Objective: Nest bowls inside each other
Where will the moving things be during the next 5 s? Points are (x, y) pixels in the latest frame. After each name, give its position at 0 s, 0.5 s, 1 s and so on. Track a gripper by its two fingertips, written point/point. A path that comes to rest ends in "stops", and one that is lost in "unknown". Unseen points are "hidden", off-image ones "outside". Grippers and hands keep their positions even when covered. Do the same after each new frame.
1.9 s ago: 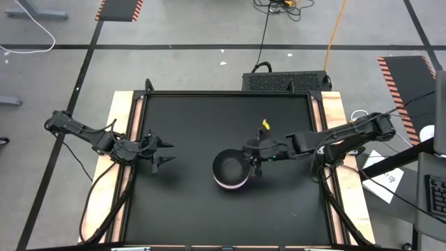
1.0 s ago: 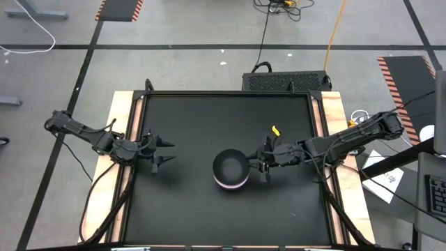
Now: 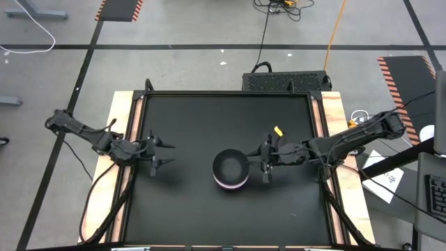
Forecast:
left gripper: (175, 147)/(175, 160) (169, 145)/(168, 158) (169, 145)/(170, 158) (172, 148)/(172, 160) (173, 155)/(169, 168) (173, 162)/(166, 175) (173, 161)/(168, 174) (175, 155)/(171, 168) (178, 150)/(175, 162) (181, 144)/(178, 156) (182, 143)/(179, 155)
right gripper: (245, 155)/(247, 162) (259, 151)/(259, 158) (264, 148)/(264, 154) (267, 146)/(267, 152) (276, 150)/(277, 157) (286, 154)/(288, 161) (286, 153)/(287, 160) (280, 151)/(281, 157) (279, 142)/(279, 147) (278, 135)/(277, 140) (277, 136)/(277, 141)

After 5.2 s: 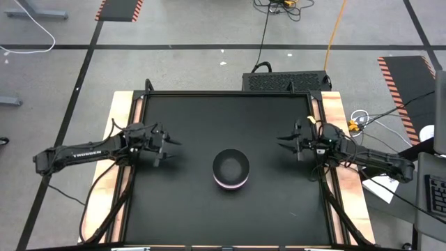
left gripper: (182, 144)/(178, 155) (178, 155)/(178, 158) (179, 154)/(178, 156) (179, 158)/(178, 160) (183, 150)/(183, 151) (185, 149)/(185, 150) (185, 145)/(185, 146) (183, 144)/(183, 145) (179, 144)/(179, 146) (176, 147)/(176, 149) (174, 154)/(174, 155)
right gripper: (277, 138)/(277, 144) (276, 146)/(277, 147) (273, 148)/(274, 149) (275, 149)/(275, 151) (275, 148)/(275, 149) (274, 145)/(274, 146) (274, 143)/(274, 145) (276, 144)/(277, 145) (279, 144)/(279, 145) (280, 145)/(280, 146) (280, 147)/(280, 149)

